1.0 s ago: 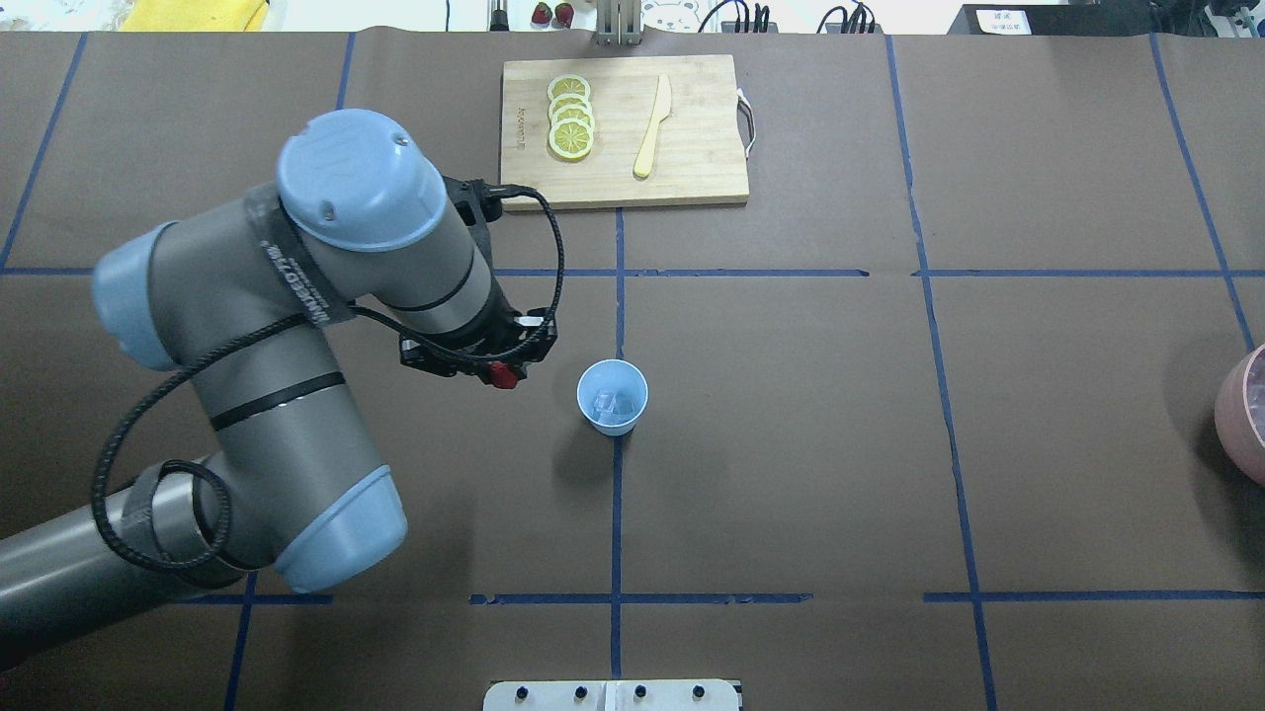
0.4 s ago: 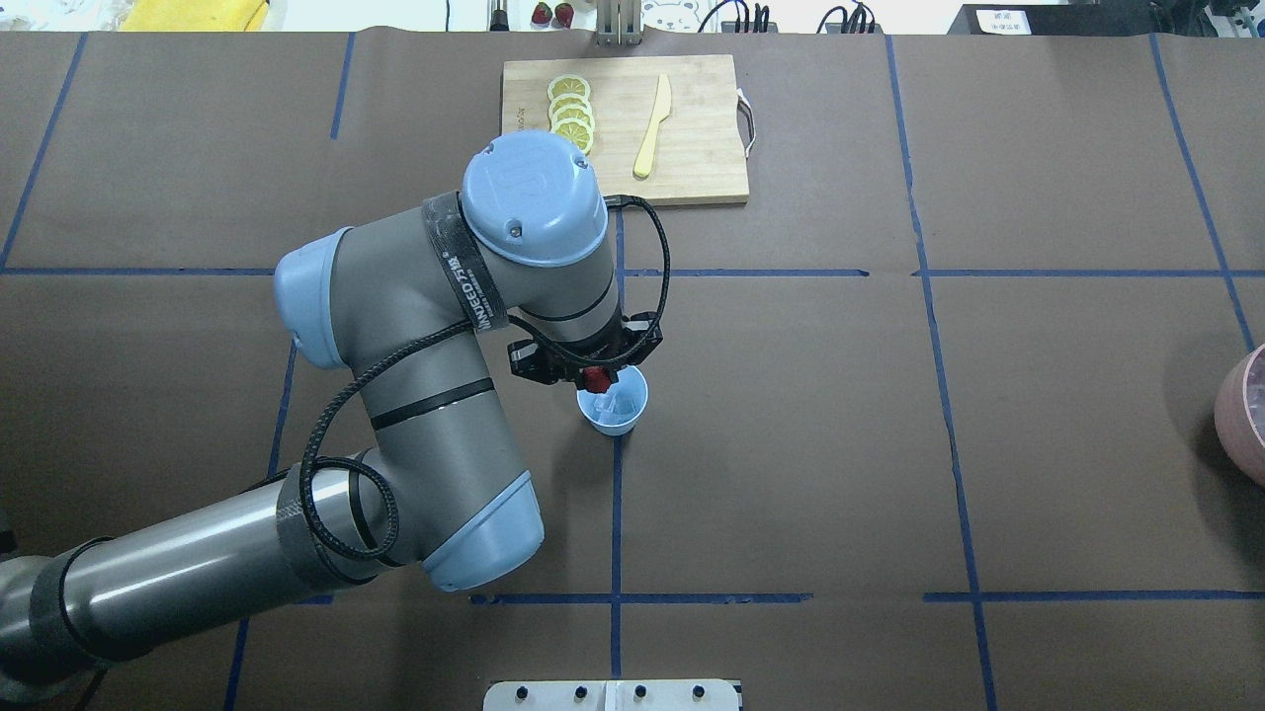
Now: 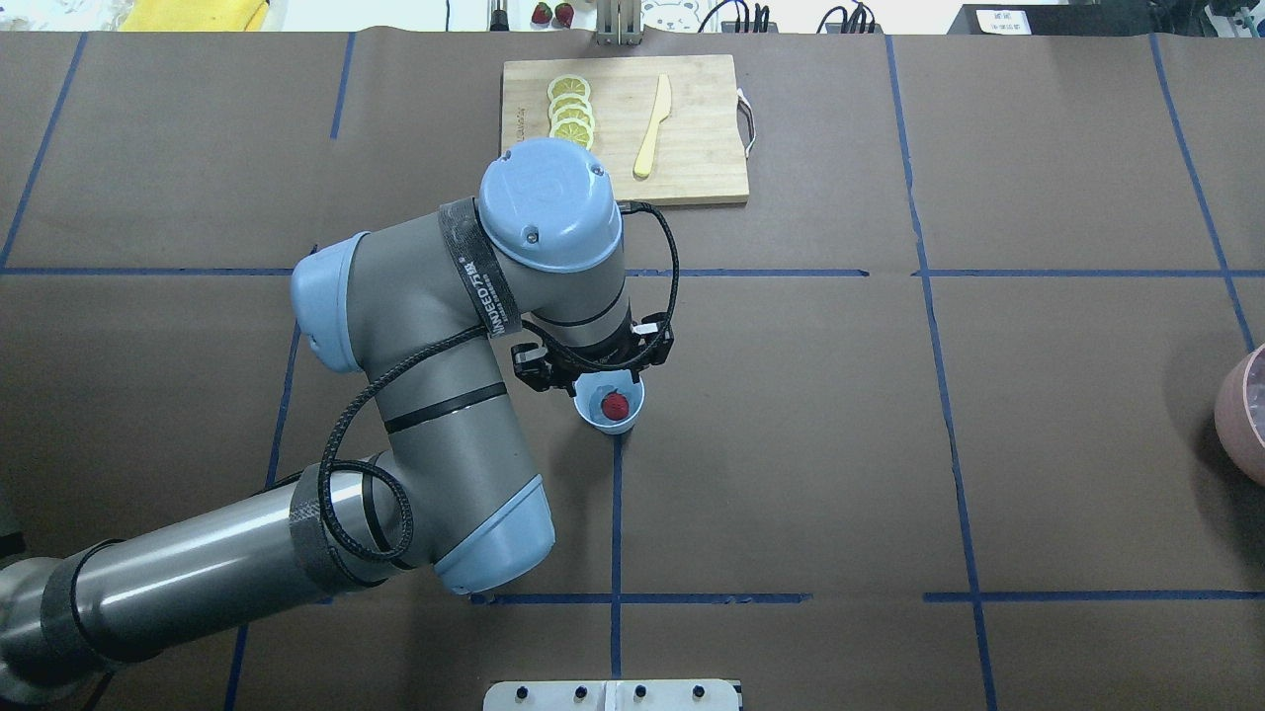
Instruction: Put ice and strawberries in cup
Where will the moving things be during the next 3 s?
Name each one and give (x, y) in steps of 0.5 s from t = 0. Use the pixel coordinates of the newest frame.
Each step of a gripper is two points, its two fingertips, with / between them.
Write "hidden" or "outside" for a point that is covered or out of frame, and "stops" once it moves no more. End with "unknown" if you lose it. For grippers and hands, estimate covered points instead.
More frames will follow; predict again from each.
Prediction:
robot's left gripper: (585, 404)/(622, 397) (558, 399)/(633, 388) (393, 318)/(474, 328) (114, 211)/(190, 239) outside outside outside

